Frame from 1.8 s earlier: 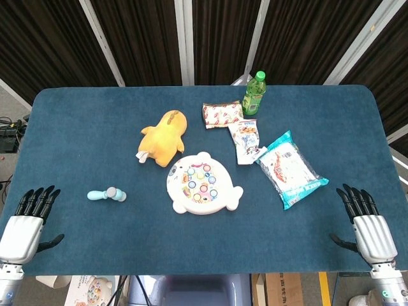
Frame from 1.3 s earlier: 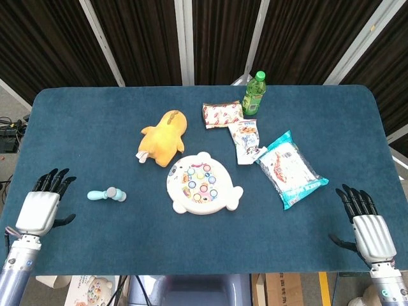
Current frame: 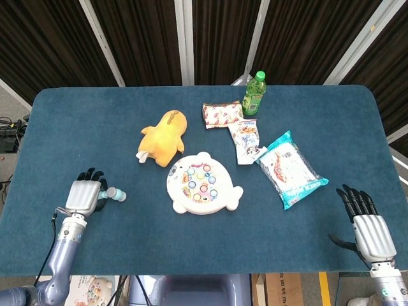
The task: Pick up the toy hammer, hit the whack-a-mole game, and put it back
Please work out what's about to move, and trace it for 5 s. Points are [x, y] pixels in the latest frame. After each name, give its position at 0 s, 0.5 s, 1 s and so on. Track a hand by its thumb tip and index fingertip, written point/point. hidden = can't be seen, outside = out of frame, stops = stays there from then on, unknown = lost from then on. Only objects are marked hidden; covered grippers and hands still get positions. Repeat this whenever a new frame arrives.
light blue toy hammer: [108, 194] [108, 194] [108, 194] [108, 194] [112, 189] [120, 180] [149, 168] [171, 165] [182, 164] [186, 165] [187, 166]
left robot hand: [106, 197]/[105, 180] [108, 196]/[109, 182] [109, 196]/[110, 183] [111, 196]/[112, 184] [113, 193]/[115, 182] [121, 184]/[124, 171] [149, 172]/[153, 158] [172, 169]/[176, 155] [183, 169]/[187, 155] [187, 170]/[192, 156] [188, 170]/[193, 157]

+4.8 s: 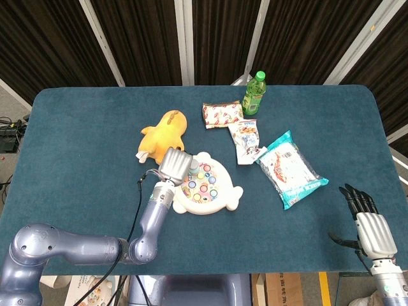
light blue toy hammer: [186, 166] [189, 165] [191, 168] [192, 170] [188, 170] [162, 172] [123, 185] [123, 189] [128, 192] stops
left robot hand: [187, 171]/[192, 157] [190, 169]/[195, 156] [191, 172]/[197, 158] [193, 175]/[198, 161] [189, 175]/[194, 161] [162, 177]/[167, 164] [124, 190]/[127, 175] [124, 193]/[127, 180] [130, 196]/[133, 183] [131, 197]/[134, 183] [130, 200]/[133, 182]

